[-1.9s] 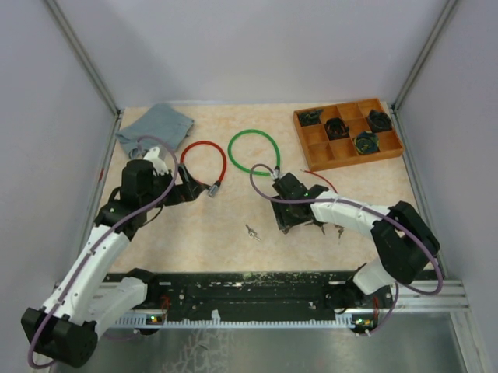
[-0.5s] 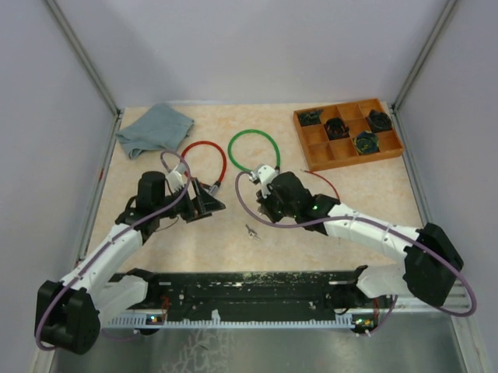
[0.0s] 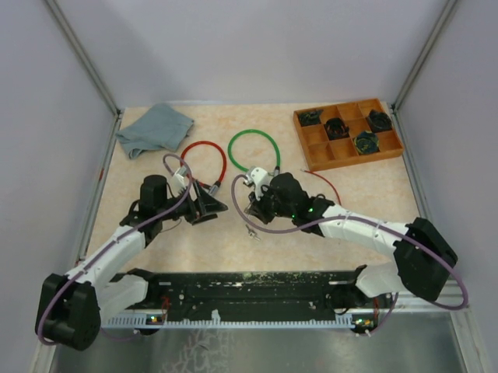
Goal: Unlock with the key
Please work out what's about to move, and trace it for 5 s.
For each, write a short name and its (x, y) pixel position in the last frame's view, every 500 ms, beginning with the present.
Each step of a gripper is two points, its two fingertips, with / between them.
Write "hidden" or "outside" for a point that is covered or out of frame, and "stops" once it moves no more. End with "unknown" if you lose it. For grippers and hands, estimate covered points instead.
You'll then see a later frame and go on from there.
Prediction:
small silver keys: (248, 209) (239, 217) (237, 224) (234, 218) (231, 213) (229, 209) (228, 208) (227, 207) (231, 205) (246, 203) (251, 202)
robot's left gripper: (217, 214)/(226, 207) (227, 213)/(232, 209) (236, 216)/(239, 214) (238, 213)/(238, 213) (229, 199)/(229, 199) (225, 200)/(225, 200) (224, 200)/(224, 200) (223, 198)/(223, 198) (211, 201)/(225, 192) (214, 194)/(233, 188) (225, 189)/(241, 187)
robot's right gripper: (248, 211)/(248, 211) (239, 219)/(239, 218) (237, 225)/(237, 225) (238, 226)/(239, 219) (243, 224)/(247, 211) (228, 220)/(232, 210) (223, 211)/(226, 205) (224, 207)/(225, 205) (228, 204)/(228, 204) (247, 199)/(247, 199) (244, 203)/(244, 202)

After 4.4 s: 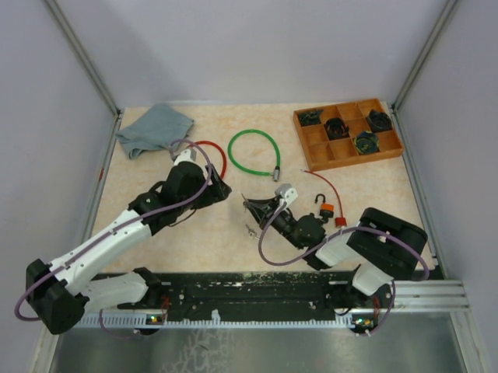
red cable lock: (204, 166) (204, 166) (204, 166) (204, 166) (204, 166) (202, 171) (200, 182) (206, 187) (209, 193) (211, 197) (211, 197)
small silver keys: (245, 203) (250, 202) (256, 201) (260, 201) (259, 203) (259, 205) (257, 207) (253, 208) (247, 209) stops
robot's left gripper: (209, 196)/(229, 189) (225, 190)/(240, 188) (217, 178)/(236, 174) (210, 172)/(231, 173) (206, 179)/(222, 183) (210, 187)/(222, 189) (216, 202)/(221, 201) (226, 194)/(230, 191) (227, 191)/(229, 187) stops
robot's right gripper: (245, 200)/(246, 200) (243, 203)/(244, 203) (253, 198)/(253, 197) (262, 198)/(262, 197) (261, 202)/(261, 201) (260, 204)/(260, 203) (258, 207)/(258, 206) (255, 206)/(255, 206) (248, 207)/(249, 206) (243, 208)/(243, 207) (243, 208)/(244, 207)

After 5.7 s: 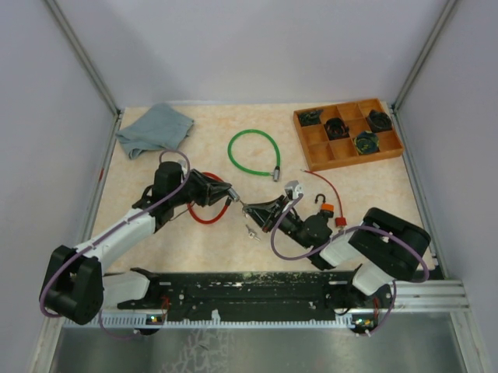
red cable lock: (211, 197) (212, 198) (214, 199) (217, 194) (219, 181) (217, 177) (211, 184) (209, 191) (210, 192) (209, 193) (210, 198)
small silver keys: (244, 209) (244, 209) (244, 209) (243, 207) (240, 204) (236, 207) (235, 211) (236, 214) (235, 211) stops
robot's left gripper: (229, 190)/(230, 185) (231, 190)/(232, 185) (233, 193)/(234, 188) (236, 192)/(237, 188) (231, 179)/(232, 176) (227, 183)/(227, 183) (224, 188)/(225, 187) (223, 190)/(226, 188) (224, 192)/(227, 189) (224, 193)/(227, 190) (225, 189)/(227, 186)
robot's right gripper: (244, 206)/(245, 206) (244, 206)/(244, 206) (245, 205)/(245, 205) (245, 203)/(245, 203) (240, 195)/(240, 195) (234, 203)/(234, 203) (236, 195)/(242, 193) (233, 215)/(242, 206) (230, 215)/(236, 207) (232, 210)/(235, 207) (231, 208)/(237, 203)

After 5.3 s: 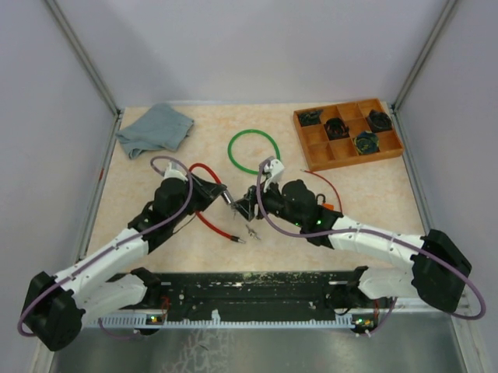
red cable lock: (212, 202) (190, 203) (161, 214) stops
small silver keys: (234, 209) (218, 204) (204, 215) (221, 210) stops
small silver keys: (252, 232) (252, 232) (252, 232) hidden hidden hidden (249, 219) (246, 214) (243, 209) (239, 204) (238, 203)
robot's left gripper: (221, 188)/(224, 185) (191, 181)/(195, 178) (189, 197)/(193, 194) (188, 198)/(206, 188) (190, 203)/(207, 193) (205, 207)/(219, 199) (229, 210)/(236, 207) (238, 211)/(241, 209) (241, 208)/(241, 208) (236, 194)/(236, 194) (233, 194)/(233, 194)
robot's right gripper: (233, 203)/(244, 195) (252, 205)/(266, 197) (255, 232)/(265, 224) (249, 237)/(258, 230) (249, 236)/(254, 231) (256, 233)/(256, 232) (251, 221)/(251, 221) (243, 218)/(243, 217) (243, 220)/(246, 216) (246, 226)/(251, 215) (236, 213)/(241, 204)

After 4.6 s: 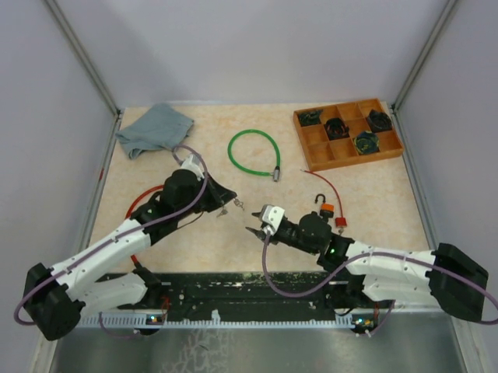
green cable lock: (254, 154) (254, 154) (254, 154) (254, 154) (254, 154) (254, 154) (254, 154) (254, 154) (254, 155) (248, 166) (242, 177)
small silver keys: (239, 204) (238, 203) (237, 203) (237, 202) (237, 202) (252, 204) (271, 203) (287, 201) (287, 202) (288, 204) (288, 206)
robot's left gripper: (235, 193)/(235, 193) (233, 195)/(233, 195) (233, 195)/(233, 195) (233, 195)/(233, 195) (233, 195)/(233, 195) (223, 190)/(235, 184) (241, 167)/(258, 165) (249, 162)/(265, 165) (255, 165)/(268, 174) (254, 180)/(260, 184) (246, 201)/(251, 205)
robot's right gripper: (246, 225)/(251, 214) (235, 213)/(240, 204) (231, 204)/(235, 197) (231, 203)/(234, 199) (233, 200)/(234, 200) (250, 202)/(251, 202) (283, 194)/(283, 194) (288, 200)/(289, 200) stops

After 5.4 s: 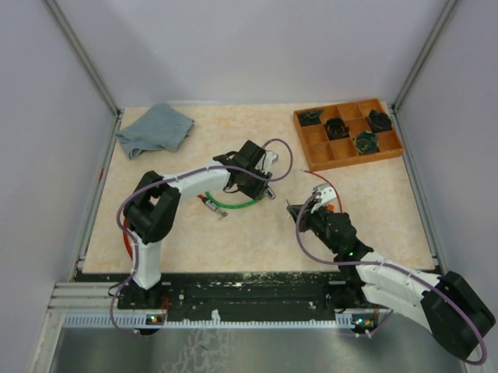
small silver keys: (289, 208) (287, 210) (281, 208) (275, 203) (274, 204) (275, 200) (274, 201) (274, 200) (276, 198) stops
robot's left gripper: (254, 194)/(261, 198) (264, 196)/(265, 196) (260, 192)/(260, 192) (260, 188)/(260, 188) (262, 190)/(262, 190) (263, 191)/(263, 191) (263, 194)/(263, 194) (263, 197)/(263, 197) (266, 192)/(266, 192) stops
robot's right gripper: (289, 206)/(290, 206) (288, 207)/(289, 207) (281, 206)/(281, 206) (275, 200)/(275, 200) (274, 200)/(274, 200) (274, 197)/(275, 197) (273, 198)/(274, 198) (271, 197)/(271, 197) (271, 194)/(275, 193) (276, 199)/(278, 198) (279, 195)/(279, 195)

